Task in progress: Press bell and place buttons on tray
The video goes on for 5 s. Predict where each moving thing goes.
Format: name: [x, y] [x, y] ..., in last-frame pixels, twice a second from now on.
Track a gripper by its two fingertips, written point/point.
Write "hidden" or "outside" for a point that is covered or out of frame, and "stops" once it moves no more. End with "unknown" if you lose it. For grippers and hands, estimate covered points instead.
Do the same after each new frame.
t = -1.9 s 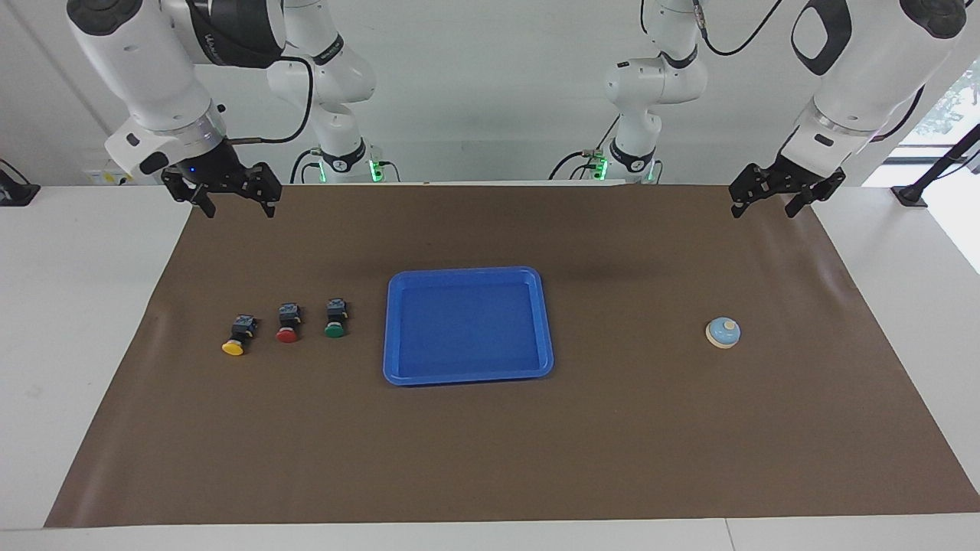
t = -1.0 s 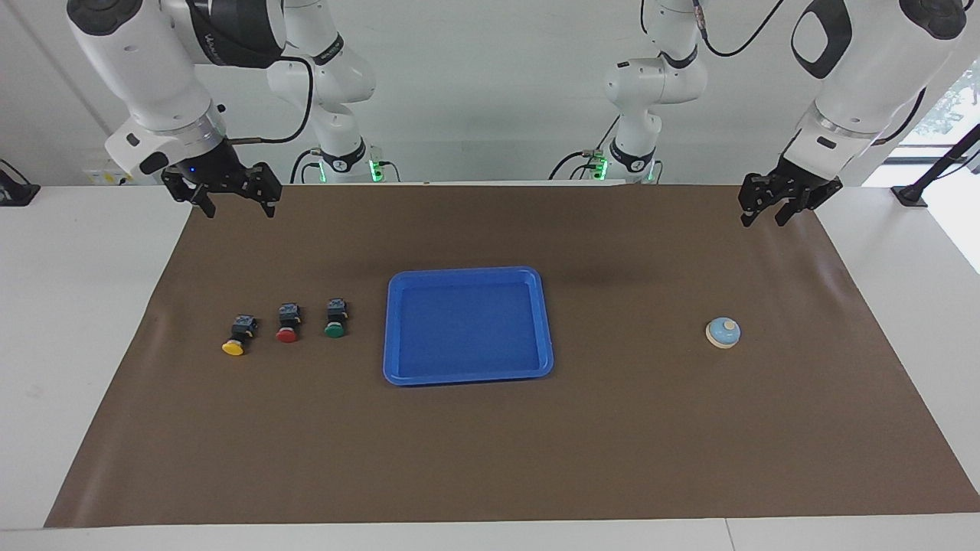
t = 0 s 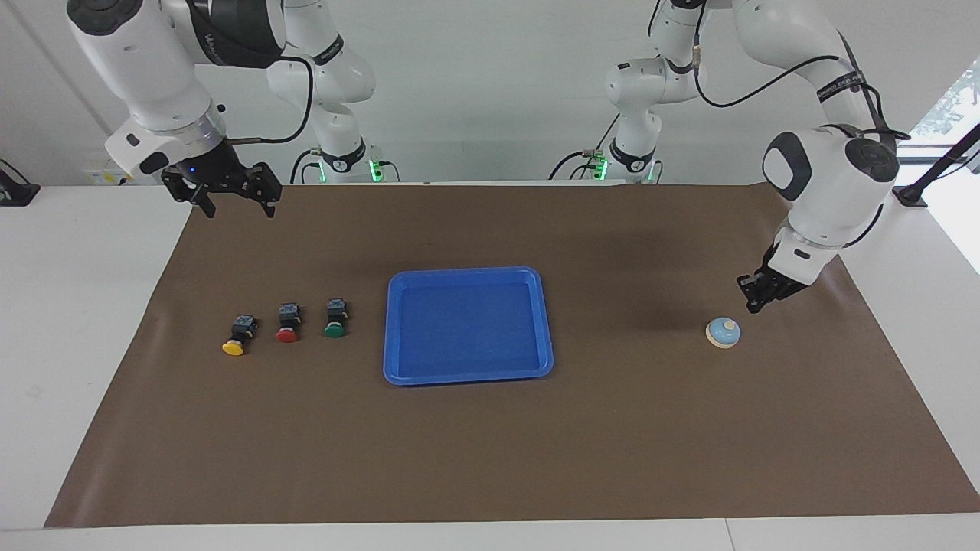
yellow push button: [239, 335] [239, 335] [239, 335] [239, 335] [239, 335] [239, 335] [239, 335] [239, 335] [239, 335] [235, 337] [268, 341]
robot's left gripper: [757, 309]/[757, 309] [747, 329]/[748, 329] [738, 327]/[738, 327] [736, 325]/[737, 325] [738, 282]/[769, 280] [736, 217]/[782, 215] [722, 208]/[769, 208] [721, 216]/[768, 215] [724, 207]/[773, 207] [731, 205]/[779, 204] [744, 218]/[796, 218]
robot's right gripper: [213, 212]/[268, 212] [213, 212]/[268, 212] [213, 212]/[268, 212] [213, 212]/[268, 212] [213, 212]/[268, 212] [210, 215]/[265, 215] [224, 274]/[273, 275] [220, 304]/[264, 307] [211, 314]/[252, 317] [219, 327]/[251, 329] [241, 330]/[260, 330]

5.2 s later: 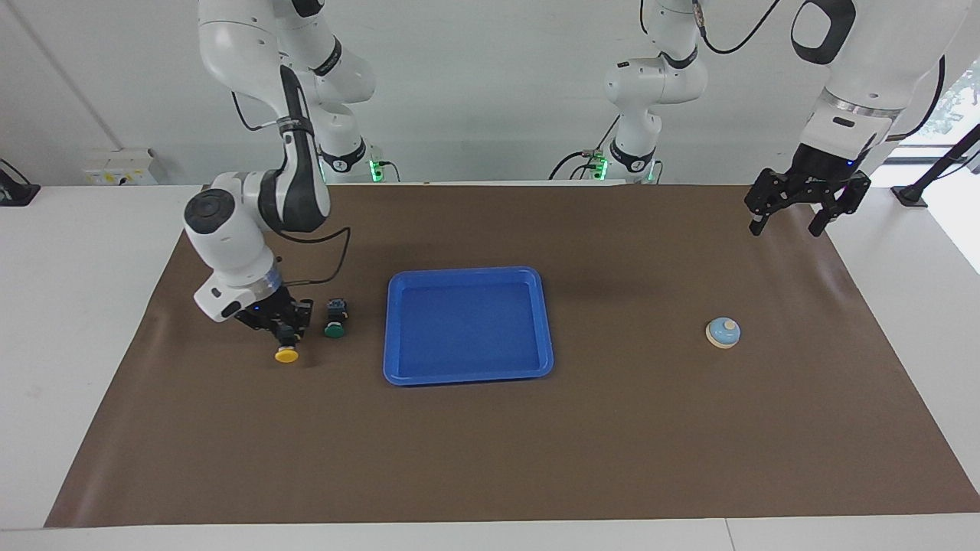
yellow push button: [286, 343] [395, 322] [408, 327] [421, 324] stops
red push button: hidden [289, 323] [289, 323] [289, 323] [289, 323] [289, 323] [289, 323] [289, 323] [294, 324] [363, 311] [447, 309]
robot's left gripper: [744, 218]/[796, 218] [761, 229]/[816, 229] [729, 209]/[778, 209] [725, 208]/[773, 208] stops
robot's right gripper: [276, 335]/[296, 334] [388, 312]/[407, 314] [401, 319]/[418, 321] [401, 313]/[434, 317] [317, 325]/[362, 326] [277, 327]/[321, 325] [270, 324]/[313, 320] [269, 328]/[309, 320] [285, 330]/[303, 327] [351, 317]/[371, 315] [442, 313]/[460, 312]

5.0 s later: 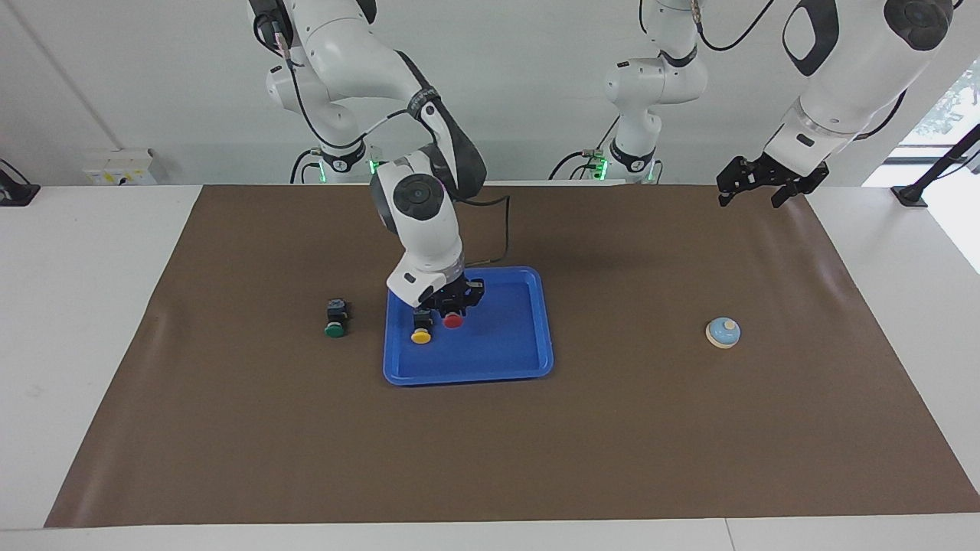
green push button: [335, 318] [335, 318] [335, 318] [335, 318] [335, 318] [335, 318] [335, 318] [337, 318] [358, 316] [446, 307] [495, 311]
robot's right gripper: [443, 315]/[461, 313] [456, 320]/[473, 318] [451, 322]/[478, 320] [403, 312]/[447, 311] [341, 314]/[385, 314] [326, 313]/[367, 314] [325, 315]/[365, 316] [331, 320]/[355, 320] [344, 319]/[364, 318] [438, 305]/[459, 306] [493, 314]/[512, 315]

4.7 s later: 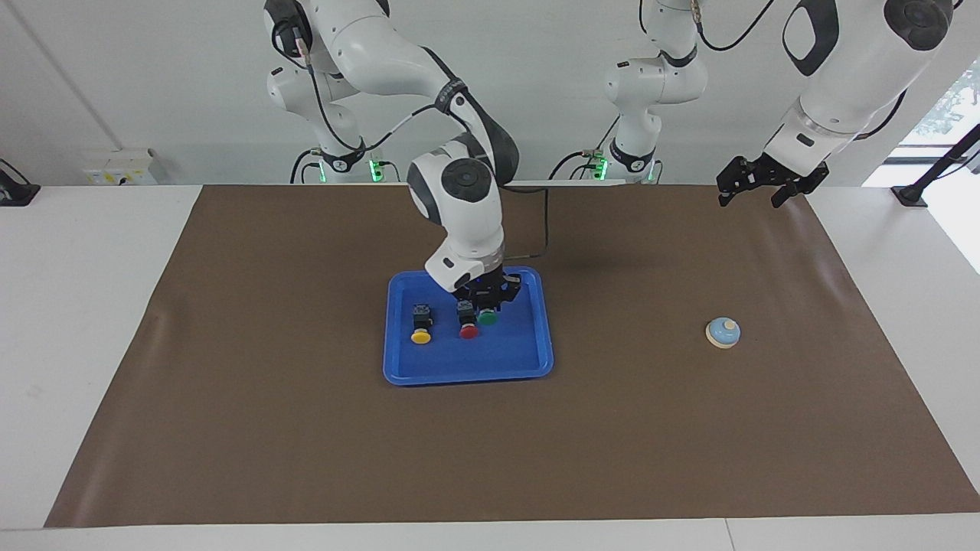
robot's right gripper: [475, 308]/[495, 308] [492, 318]/[511, 318] [481, 313]/[516, 314] [431, 303]/[478, 301] [332, 251]/[387, 245] [249, 235]/[304, 231] [240, 233]/[294, 229] [234, 235]/[288, 232] [237, 230]/[290, 228] stops

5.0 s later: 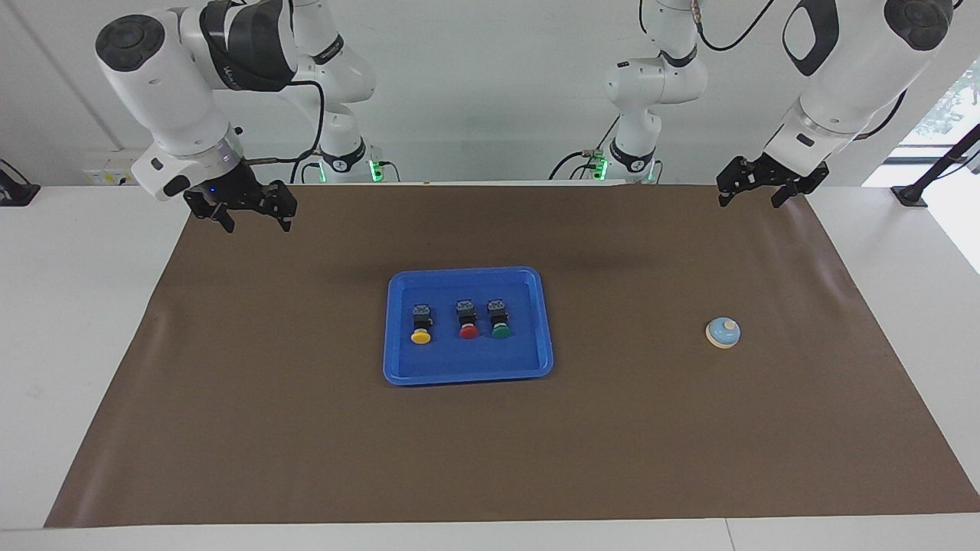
robot's left gripper: [727, 201]/[776, 201] [727, 201]/[776, 201] [727, 201]/[776, 201] [727, 201]/[776, 201] [727, 201]/[776, 201] [727, 201]/[776, 201] [738, 237]/[757, 237] [733, 301]/[734, 301] [733, 317]/[734, 317] [732, 323]/[732, 323] [723, 304]/[745, 303]

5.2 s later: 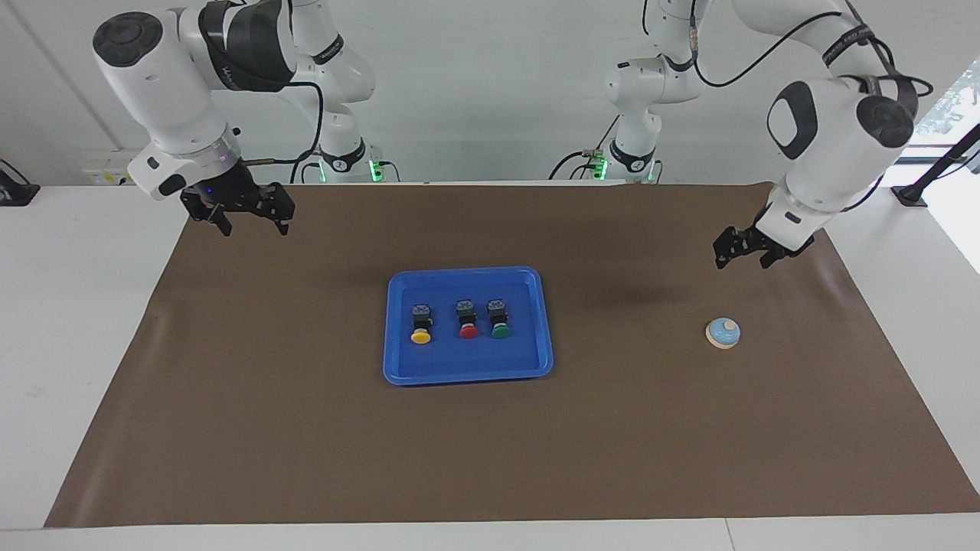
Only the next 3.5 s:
robot's left gripper: [725, 265]/[764, 264] [727, 229]/[774, 227] [729, 229]/[775, 228] [736, 211]/[785, 210] [737, 210]/[786, 209] [737, 210]/[787, 209] [745, 216]/[795, 215] [745, 217]/[795, 215]

